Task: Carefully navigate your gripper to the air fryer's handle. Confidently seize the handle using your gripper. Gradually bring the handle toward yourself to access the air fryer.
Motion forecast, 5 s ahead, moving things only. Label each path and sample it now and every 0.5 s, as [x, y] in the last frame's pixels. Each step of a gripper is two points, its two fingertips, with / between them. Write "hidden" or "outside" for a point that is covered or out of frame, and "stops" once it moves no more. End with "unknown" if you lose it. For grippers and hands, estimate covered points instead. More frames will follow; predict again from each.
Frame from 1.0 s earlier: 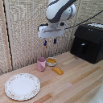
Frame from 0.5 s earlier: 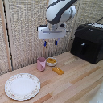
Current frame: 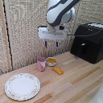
gripper: [57, 46]/[47, 45] [59, 47]/[50, 45] [61, 47]/[54, 45] [65, 46]/[59, 43] [72, 46]/[67, 43] [79, 47]/[73, 44] [82, 49]/[76, 46] [85, 49]/[78, 46] [87, 47]/[80, 44] [86, 48]/[80, 46] [85, 49]/[82, 48]

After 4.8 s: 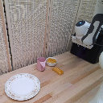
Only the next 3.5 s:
black air fryer basket with handle: [87, 48] [87, 48] [86, 49] [84, 50] [83, 50] [81, 52] [79, 54] [77, 55]
gripper: [85, 48]/[82, 47] [85, 49]/[81, 48] [82, 50]/[79, 49] [79, 51]/[76, 50] [78, 51]/[75, 50] [76, 53]/[73, 52] [72, 56]/[69, 55] [74, 52]/[69, 50]

